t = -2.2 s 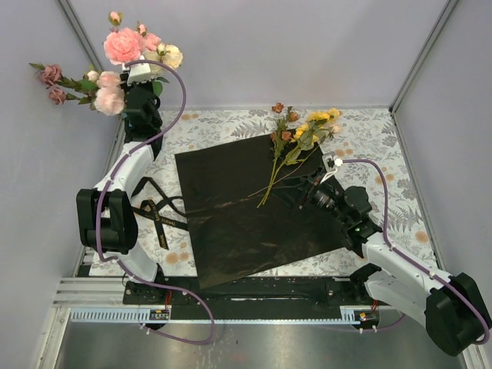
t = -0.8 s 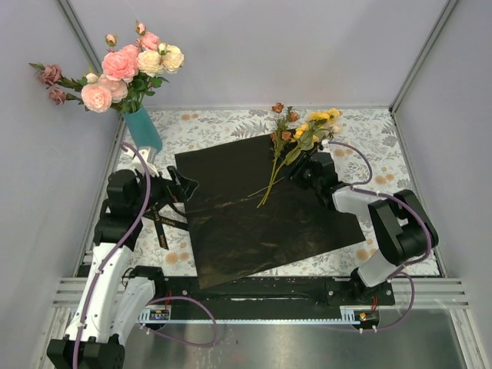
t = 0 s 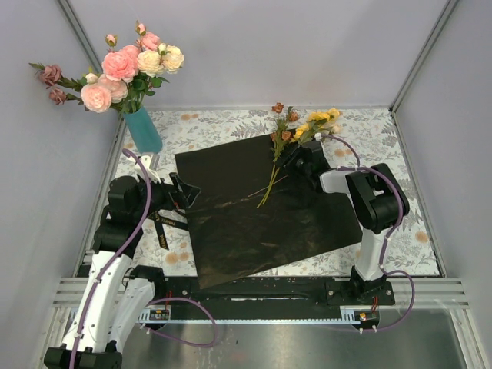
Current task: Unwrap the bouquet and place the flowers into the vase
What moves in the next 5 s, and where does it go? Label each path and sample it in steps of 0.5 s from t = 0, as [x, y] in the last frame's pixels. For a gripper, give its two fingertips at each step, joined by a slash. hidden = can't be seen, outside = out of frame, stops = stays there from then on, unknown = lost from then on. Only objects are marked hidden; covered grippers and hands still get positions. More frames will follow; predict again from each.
yellow rose stem: [304, 141] [293, 132] [305, 118] [294, 102] [260, 108] [228, 112] [187, 91] [127, 59] [114, 48] [121, 49] [129, 50]
robot's left gripper: [177, 187]/[199, 188] [177, 187]/[199, 188] [175, 187]/[197, 188] [190, 185]/[208, 189] [232, 168]/[243, 176] [252, 162]/[252, 163] [215, 138]/[215, 138] [144, 96]/[145, 95] [121, 64]/[121, 64] [127, 66]/[128, 66] [131, 76]/[132, 76]
robot's right gripper: [277, 163]/[282, 167] [278, 164]/[278, 164] [284, 152]/[284, 152] [278, 153]/[278, 153] [252, 183]/[252, 183] [247, 197]/[247, 197] [249, 203]/[255, 189] [251, 204]/[258, 189] stops

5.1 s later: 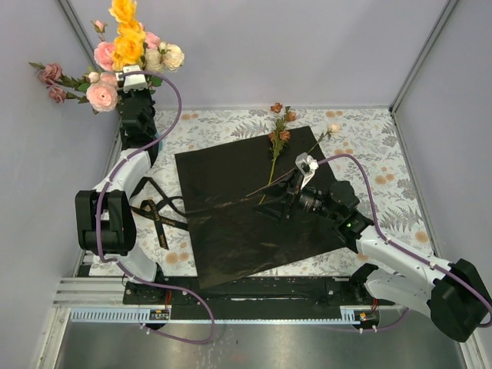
yellow rose stem: [131, 50] [138, 67] [142, 90] [155, 99] [168, 108] [178, 105] [185, 92] [192, 79] stops
robot's left gripper: [130, 80]/[137, 79] [125, 101]/[151, 95] [133, 138]/[161, 132] [137, 157]/[163, 151] [138, 129]/[165, 136] [162, 102]/[177, 113] [162, 78]/[167, 82] [149, 87]/[155, 89] [139, 103]/[167, 104] [172, 172]/[197, 174] [178, 177]/[201, 181]
robot's right gripper: [253, 207]/[261, 191] [257, 194]/[270, 185] [262, 185]/[278, 186] [260, 176]/[277, 180] [259, 172]/[275, 173] [259, 171]/[275, 170] [260, 171]/[276, 171] [263, 170]/[278, 170] [267, 174]/[277, 177] [291, 165]/[299, 172] [301, 153]/[307, 162]

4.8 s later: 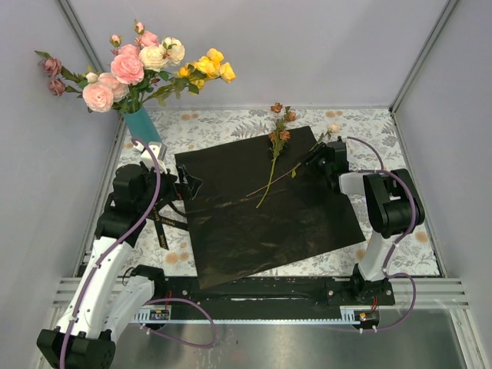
single cream rose: [304, 158] [304, 157] [303, 156] [301, 150] [288, 157] [261, 173] [241, 172] [219, 158] [170, 96] [128, 41] [129, 30]
robot's left gripper: [178, 177]/[201, 180] [179, 177]/[202, 181] [177, 176]/[200, 180] [173, 176]/[198, 178] [195, 182]/[213, 187] [231, 181]/[240, 188] [252, 182]/[253, 183] [225, 159]/[225, 159] [145, 94]/[145, 94] [129, 51]/[129, 51] [122, 28]/[122, 28]
robot's right gripper: [299, 158]/[306, 166] [299, 151]/[305, 159] [299, 153]/[301, 157] [302, 151]/[302, 151] [292, 151]/[292, 151] [256, 183]/[256, 183] [246, 198]/[246, 198] [247, 201]/[249, 187] stops

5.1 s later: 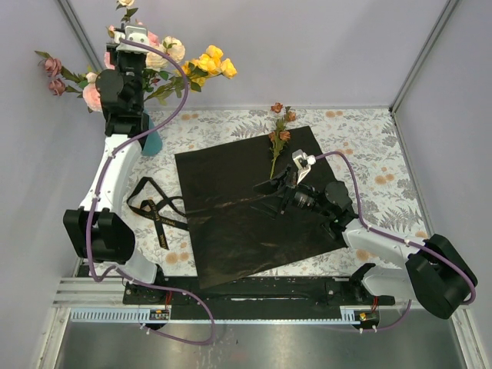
single cream rose: [130, 27] [130, 47] [145, 64] [155, 84] [149, 86] [139, 81] [142, 84] [149, 88] [155, 92] stops
robot's left gripper: [124, 24]/[124, 24] [131, 47]/[131, 47] [150, 58]/[150, 58] [150, 76]/[150, 76] [132, 67]/[132, 67] [130, 69]/[130, 69] [133, 80]/[134, 80] [125, 96]/[150, 97] [121, 122]/[150, 119] [172, 180]/[193, 178] [174, 185]/[195, 186]
robot's right gripper: [248, 202]/[253, 188] [248, 202]/[253, 188] [250, 204]/[254, 188] [250, 204]/[255, 189] [250, 204]/[255, 189] [250, 205]/[255, 189] [252, 205]/[257, 189] [257, 188]/[271, 182] [268, 177]/[285, 178] [276, 162]/[288, 166] [268, 155]/[279, 159]

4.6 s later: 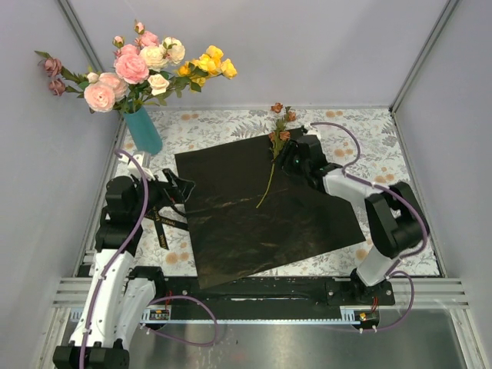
rust-brown rose stem: [278, 143] [278, 143] [277, 143] [273, 141] [267, 142] [252, 158] [237, 171] [220, 173] [152, 132] [83, 96] [65, 85]
robot's left gripper: [172, 184]/[194, 182] [174, 186]/[195, 186] [169, 185]/[192, 185] [171, 185]/[193, 185] [186, 184]/[204, 188] [217, 188]/[228, 197] [232, 187]/[240, 196] [234, 188]/[235, 188] [164, 144]/[165, 144] [92, 115]/[93, 114] [89, 104]/[90, 104]
robot's right gripper: [275, 161]/[287, 164] [268, 157]/[279, 162] [268, 161]/[274, 164] [270, 164]/[270, 164] [267, 160]/[267, 160] [250, 199]/[250, 199] [239, 218]/[239, 218] [235, 224]/[235, 216] [240, 224]/[241, 208] [246, 225]/[248, 206] [248, 223]/[251, 203]

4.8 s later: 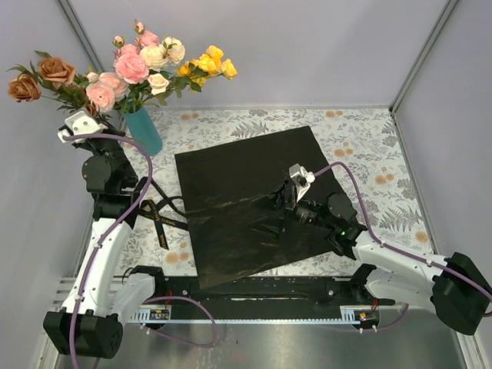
single cream rose: [155, 92] [155, 92] [155, 92] [155, 92] [155, 92] [155, 91] [155, 89] [155, 86] [156, 83] [162, 81] [163, 80]
rust-brown rose stem: [63, 90] [67, 79] [71, 68] [80, 63] [90, 60] [99, 61] [106, 60] [113, 59] [119, 58] [120, 65] [122, 77]
robot's left gripper: [89, 108]/[90, 108] [89, 95]/[90, 95] [92, 79]/[93, 79] [96, 72]/[97, 72] [100, 69]/[101, 69] [106, 70]/[108, 70] [109, 61]/[110, 61] [117, 69]/[118, 69] [127, 79]/[128, 79] [122, 87]/[139, 87] [113, 90]/[139, 91]
robot's right gripper: [247, 224]/[250, 204] [248, 223]/[252, 202] [249, 222]/[254, 201] [249, 222]/[254, 201] [249, 222]/[255, 200] [250, 221]/[256, 199] [251, 221]/[258, 199] [252, 221]/[258, 198] [252, 222]/[259, 199] [254, 222]/[261, 199] [257, 218]/[265, 196]

